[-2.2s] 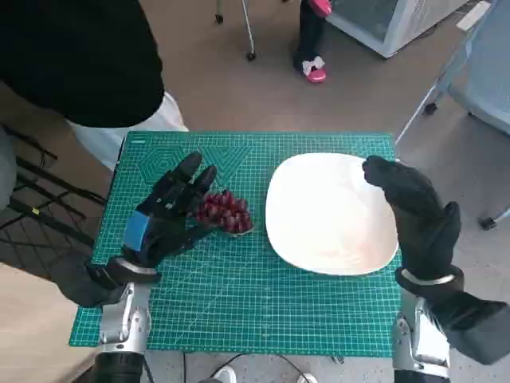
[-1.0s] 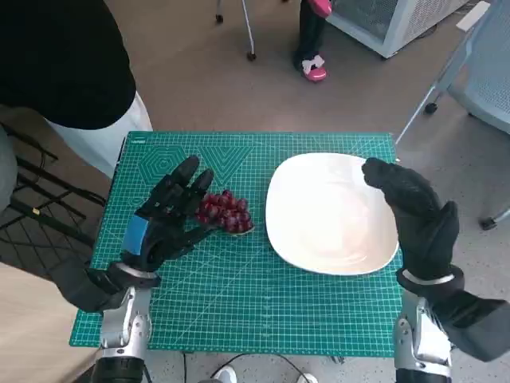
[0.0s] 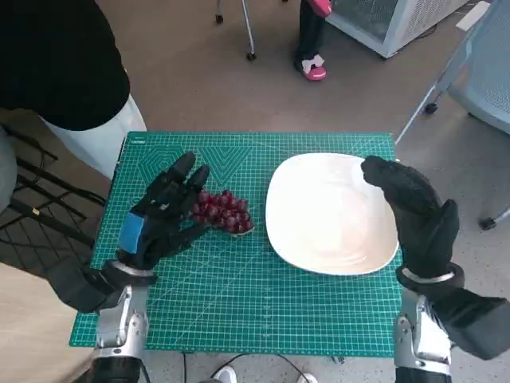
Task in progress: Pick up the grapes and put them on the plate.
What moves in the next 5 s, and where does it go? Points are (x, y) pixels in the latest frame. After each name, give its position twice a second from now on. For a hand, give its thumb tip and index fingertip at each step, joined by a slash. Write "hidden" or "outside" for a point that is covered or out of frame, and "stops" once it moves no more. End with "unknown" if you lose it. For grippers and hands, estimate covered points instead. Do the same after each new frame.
left black-gloved robot hand: (207, 226)/(206, 167) (212, 231)/(214, 157) (216, 233)/(223, 151) (222, 224)/(232, 157) (222, 224)/(234, 167) (221, 225)/(231, 173) (219, 227)/(226, 179) (221, 223)/(229, 179) (221, 221)/(231, 182) (222, 219)/(233, 186) (222, 218)/(235, 189)

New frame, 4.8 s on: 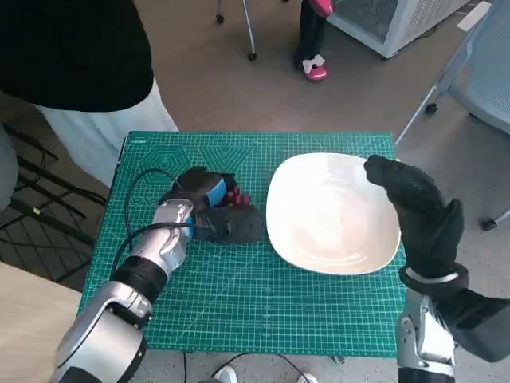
bunch of red grapes: (221, 212) (222, 214) (221, 214) (216, 216) (214, 206) (214, 198) (214, 196) (231, 190) (274, 176) (316, 171) (337, 181)
left black-gloved robot hand: (222, 218)/(234, 188) (222, 218)/(235, 190) (222, 218)/(234, 190) (220, 219)/(233, 193) (219, 212)/(234, 184) (218, 207)/(234, 176) (217, 208)/(233, 174) (233, 203)/(249, 166) (277, 188)/(295, 152) (319, 184)/(340, 150) (342, 192)/(363, 162)
right black-gloved robot hand: (457, 201)/(368, 162) (457, 198)/(367, 159) (455, 197)/(367, 159) (454, 196)/(365, 158) (454, 195)/(364, 156) (454, 193)/(364, 155) (453, 193)/(363, 154) (452, 193)/(363, 154) (456, 197)/(366, 157) (472, 210)/(380, 165) (488, 223)/(397, 173)
bare human hand: outside (69, 86)/(89, 99) (153, 89)/(166, 103) (138, 74)/(148, 85) (129, 65)/(138, 75) (127, 64)/(135, 74) (127, 65)/(134, 76) (127, 66)/(134, 77) (126, 66)/(133, 76) stops

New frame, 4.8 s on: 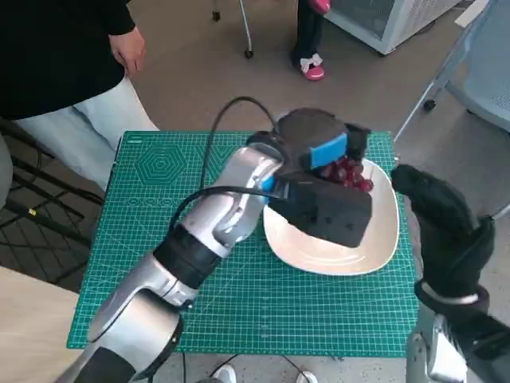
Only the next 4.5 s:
bunch of red grapes: (335, 177) (342, 186) (338, 198) (330, 206) (324, 207) (327, 208) (322, 208) (323, 207) stops
left black-gloved robot hand: (339, 189)/(359, 158) (347, 197)/(368, 168) (348, 204)/(368, 176) (345, 207)/(375, 162) (338, 198)/(374, 137) (329, 183)/(367, 126) (308, 166)/(317, 99) (268, 173)/(272, 110) (225, 187)/(230, 131) (198, 195)/(206, 144)
right black-gloved robot hand: (488, 219)/(395, 172) (488, 229)/(400, 174) (486, 232)/(401, 175) (481, 229)/(397, 174) (477, 228)/(393, 176) (475, 224)/(390, 173) (472, 223)/(387, 172) (466, 217)/(381, 169) (458, 211)/(375, 166) (453, 207)/(371, 164)
bare human hand: (122, 65)/(129, 76) (124, 66)/(131, 77) (125, 67)/(132, 77) (126, 65)/(134, 76) (129, 65)/(140, 75) (134, 84)/(145, 93) (109, 96)/(123, 109) outside outside outside

